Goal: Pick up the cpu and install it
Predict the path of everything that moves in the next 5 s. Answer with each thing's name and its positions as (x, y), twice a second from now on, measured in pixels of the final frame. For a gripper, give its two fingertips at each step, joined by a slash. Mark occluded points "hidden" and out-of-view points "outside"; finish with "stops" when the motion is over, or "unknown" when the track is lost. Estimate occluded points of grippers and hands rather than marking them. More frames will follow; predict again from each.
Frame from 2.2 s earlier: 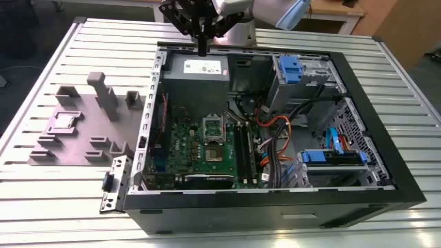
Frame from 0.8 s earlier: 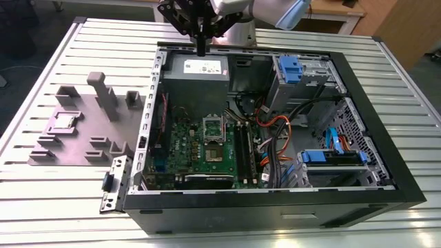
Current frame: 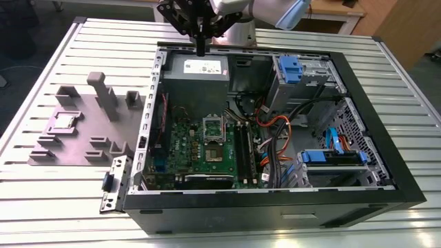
gripper: (203, 56)/(203, 56) (202, 56)/(201, 56) (199, 56)/(199, 56) (198, 57)/(198, 57) (197, 58)/(197, 58) (197, 59)/(196, 59) (196, 59)/(196, 59) stops

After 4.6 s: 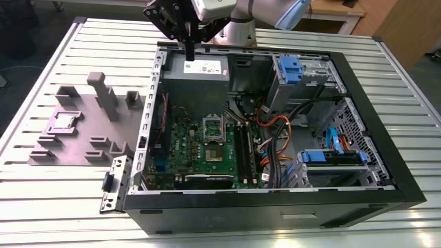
gripper: (193, 60)/(192, 60) (193, 61)/(192, 61) (190, 61)/(189, 61) (186, 62)/(186, 62) (185, 62)/(185, 62) (184, 62)/(184, 62) (183, 62)/(183, 62) stops

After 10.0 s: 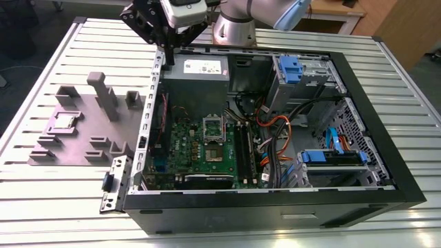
gripper: (174, 65)/(173, 65) (173, 65)/(173, 65) (172, 65)/(172, 65) (171, 66)/(171, 66) (170, 66)/(170, 66) (170, 66)/(169, 66) (168, 66)/(168, 66) (166, 66)/(165, 66) (162, 66)/(161, 66) (156, 66)/(155, 66) (148, 66)/(148, 66)

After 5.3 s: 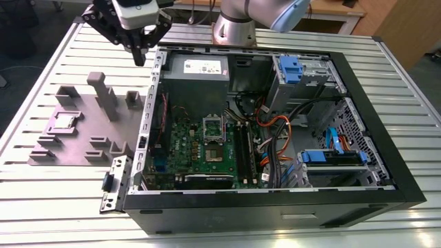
gripper: (143, 66)/(142, 66) (139, 66)/(138, 66) (138, 66)/(138, 66) (137, 66)/(137, 66) (133, 66)/(132, 66) (131, 66)/(131, 66) stops

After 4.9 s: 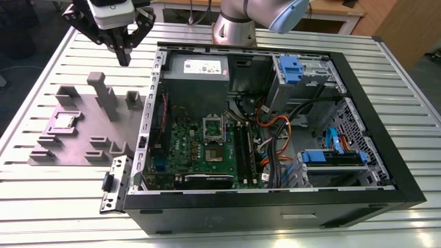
gripper: (129, 67)/(128, 67) (127, 67)/(127, 67) (122, 67)/(122, 67) (118, 67)/(117, 67) (115, 68)/(115, 68) (114, 68)/(113, 68) (111, 68)/(111, 68) (109, 68)/(108, 68) stops

